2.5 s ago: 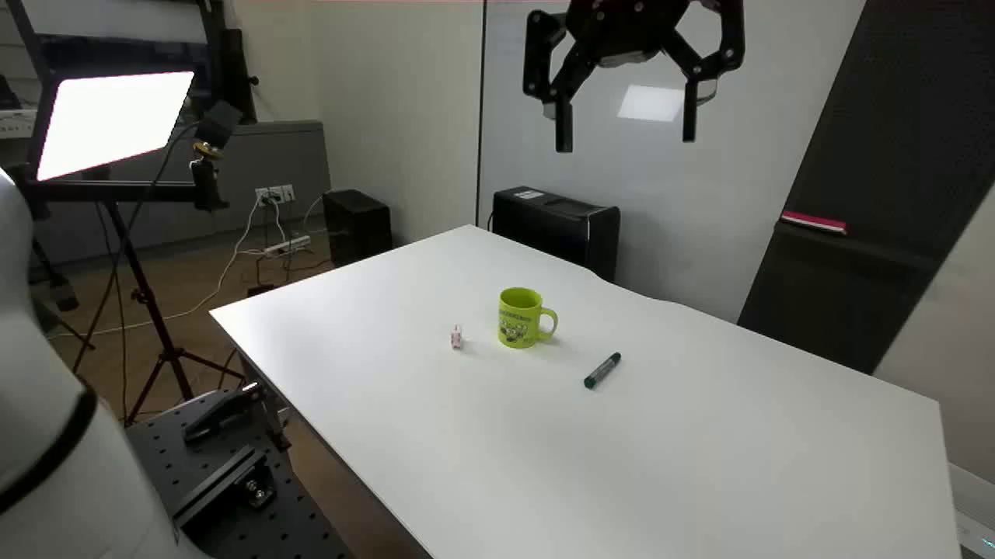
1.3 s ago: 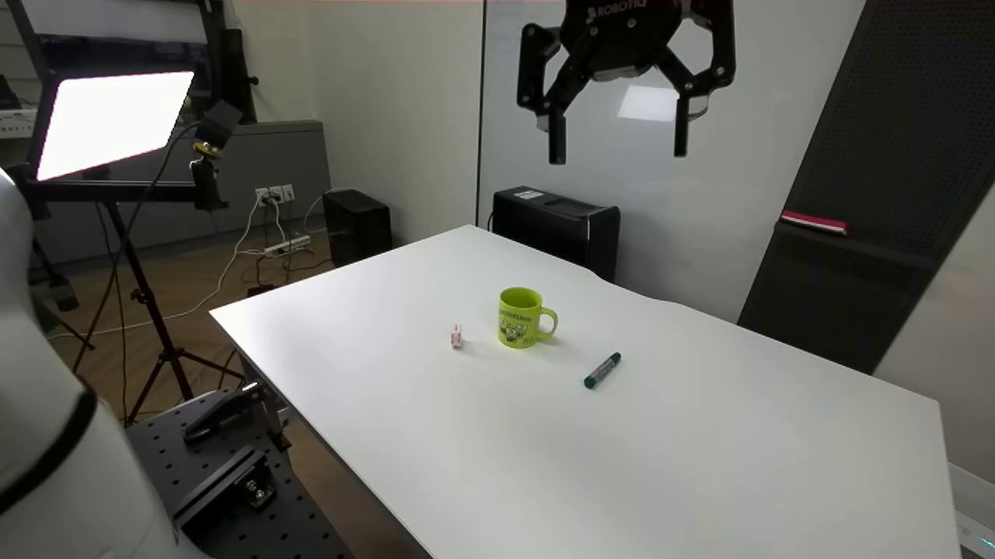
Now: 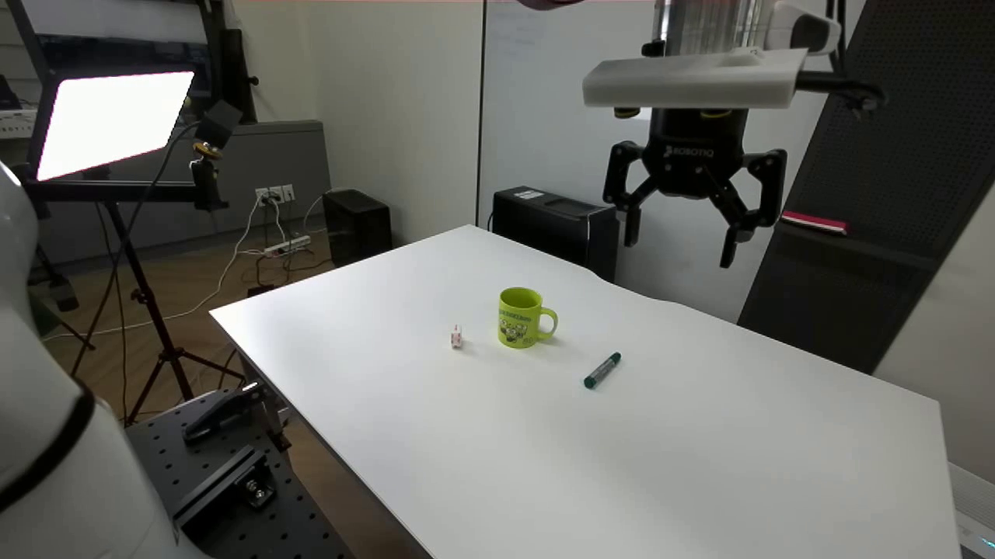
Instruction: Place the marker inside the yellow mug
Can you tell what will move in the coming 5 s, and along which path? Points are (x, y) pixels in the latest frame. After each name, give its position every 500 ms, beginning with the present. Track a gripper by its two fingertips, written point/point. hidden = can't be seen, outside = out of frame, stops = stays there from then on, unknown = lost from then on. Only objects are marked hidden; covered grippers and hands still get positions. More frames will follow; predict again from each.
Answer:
gripper: (723, 262)/(636, 245) (728, 267)/(640, 249) (724, 274)/(637, 256) (715, 320)/(633, 296) (702, 359)/(629, 329) (696, 362)/(630, 334) (654, 345)/(599, 323) (646, 342)/(594, 322) (642, 350)/(593, 331) (638, 368)/(590, 347) (636, 373)/(589, 353)

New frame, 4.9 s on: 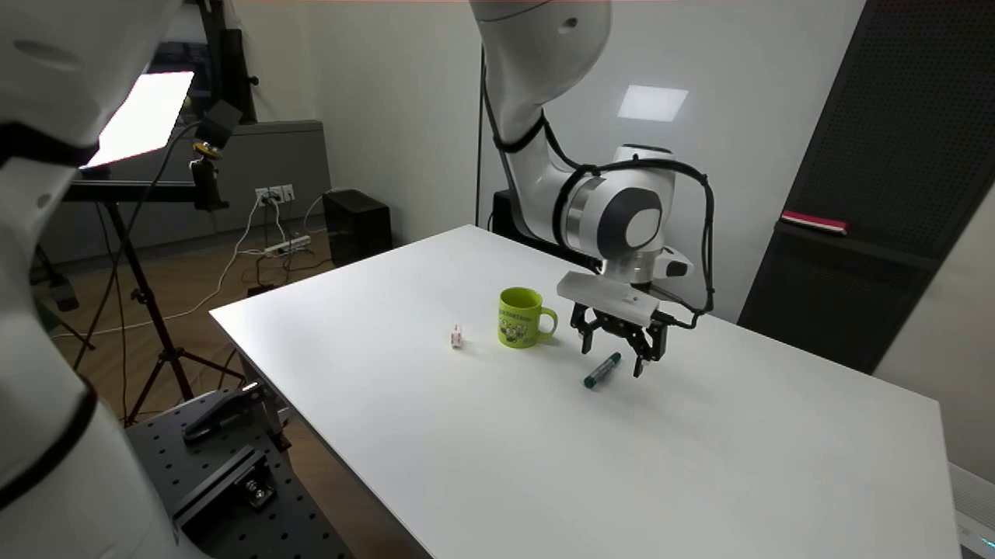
green marker: (602, 370) (602, 370) (602, 370) (602, 370) (602, 370) (602, 370) (602, 370) (603, 371) (610, 375) (615, 370) (626, 356)
gripper: (636, 373)/(589, 353) (635, 375)/(588, 354) (644, 373)/(597, 353) (639, 376)/(595, 355) (638, 385)/(594, 363) (642, 395)/(599, 371) (634, 392)/(593, 368) (620, 394)/(591, 376) (613, 389)/(606, 385) (618, 383)/(612, 379) (630, 368)/(625, 365)

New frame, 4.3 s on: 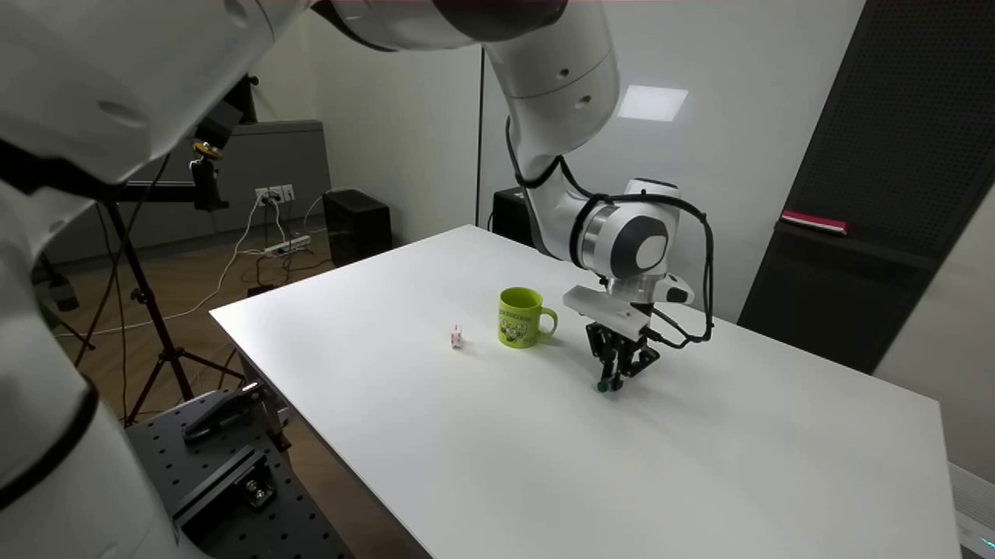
green marker: (611, 374) (624, 361) (628, 344) (629, 329) (616, 314) (588, 284) (569, 286) (560, 277) (537, 271) (519, 273) (515, 283)
gripper: (614, 387)/(609, 383) (627, 374)/(621, 370) (634, 353)/(629, 350) (633, 344)/(627, 341) (618, 327)/(613, 324) (589, 292)/(584, 289) (564, 294)/(559, 290) (553, 283)/(549, 279) (529, 275)/(526, 271) (511, 278)/(508, 274) (506, 286)/(503, 282)

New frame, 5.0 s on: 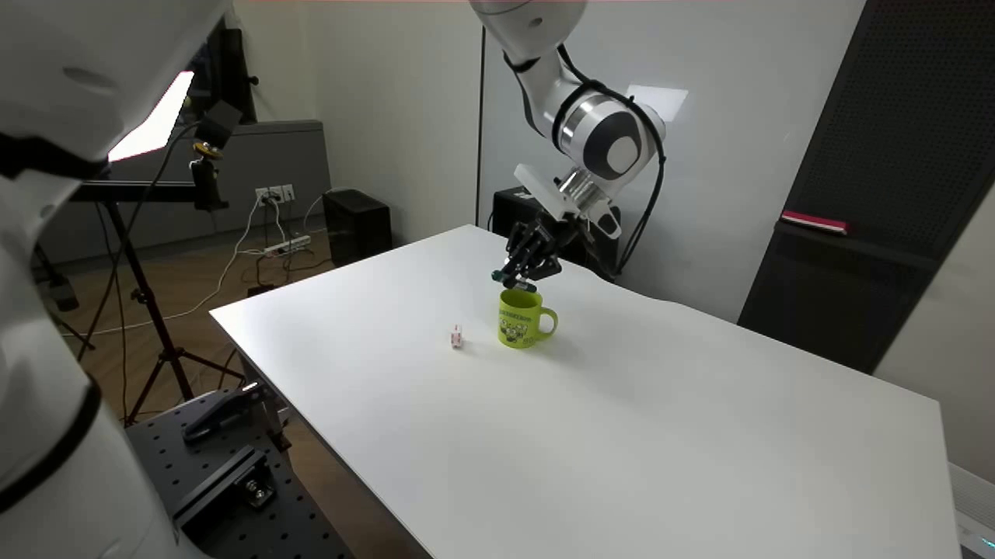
green marker: (515, 283) (513, 281) (513, 281) (514, 281) (516, 281) (517, 281) (513, 278) (513, 300) (518, 311) stops
gripper: (506, 286)/(503, 282) (504, 285)/(502, 281) (504, 284)/(501, 279) (507, 285)/(505, 280) (510, 285)/(508, 281) (509, 285)/(506, 281) (509, 289)/(502, 276) (517, 294)/(499, 264) (519, 294)/(499, 262) (544, 308)/(516, 281) (558, 315)/(522, 295)

